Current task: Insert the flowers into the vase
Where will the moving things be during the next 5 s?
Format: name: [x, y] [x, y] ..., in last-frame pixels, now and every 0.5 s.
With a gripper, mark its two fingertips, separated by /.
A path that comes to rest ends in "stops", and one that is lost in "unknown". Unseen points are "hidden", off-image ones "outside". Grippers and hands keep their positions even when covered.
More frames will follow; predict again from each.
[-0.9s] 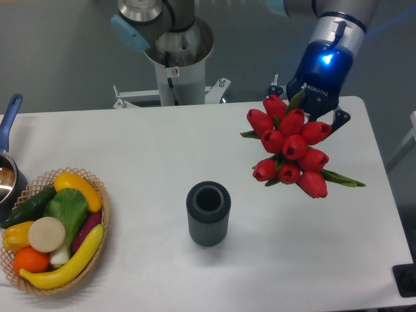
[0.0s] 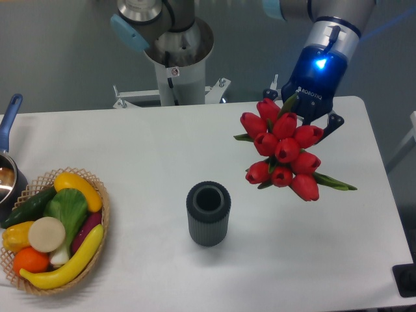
red tulip bouquet: [285, 150] [260, 148] [230, 133] [205, 133] [205, 142] [211, 153] [212, 169] [212, 181] [212, 194] [215, 197] [219, 200]
gripper: [289, 162]/[271, 154] [266, 172]/[249, 163] [240, 155]/[224, 142] [202, 164]/[189, 151] [202, 167]/[189, 154] [214, 175]/[201, 162] [213, 189]/[200, 176] [216, 199]/[204, 187] [214, 206]/[201, 194] [223, 211]/[201, 189] [244, 205]/[210, 175]

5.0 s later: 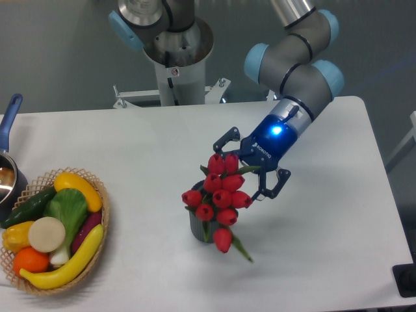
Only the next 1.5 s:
gripper: [244, 205]/[210, 175] [258, 197]/[221, 172] [262, 190]/[226, 168] [283, 175]/[246, 158]

